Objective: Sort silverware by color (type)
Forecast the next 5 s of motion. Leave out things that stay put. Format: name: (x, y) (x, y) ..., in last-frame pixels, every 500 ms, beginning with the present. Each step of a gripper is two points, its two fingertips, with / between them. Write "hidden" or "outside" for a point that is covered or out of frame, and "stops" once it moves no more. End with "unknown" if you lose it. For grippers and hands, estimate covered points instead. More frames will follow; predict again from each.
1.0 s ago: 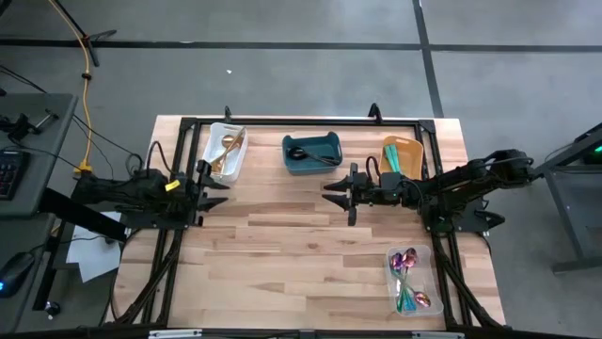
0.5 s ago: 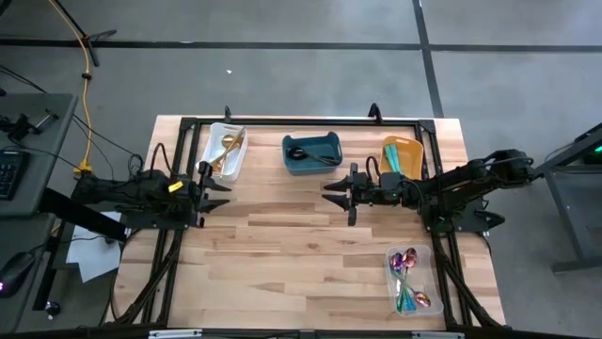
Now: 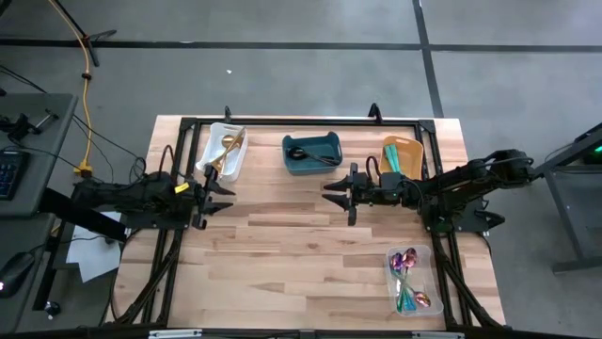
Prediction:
robot's right gripper: (322, 195)/(323, 188) (322, 195)/(323, 188) (322, 195)/(323, 188) (348, 192)/(348, 185) (365, 192)/(366, 185) (371, 194)/(371, 187) (378, 196)/(378, 189) stops

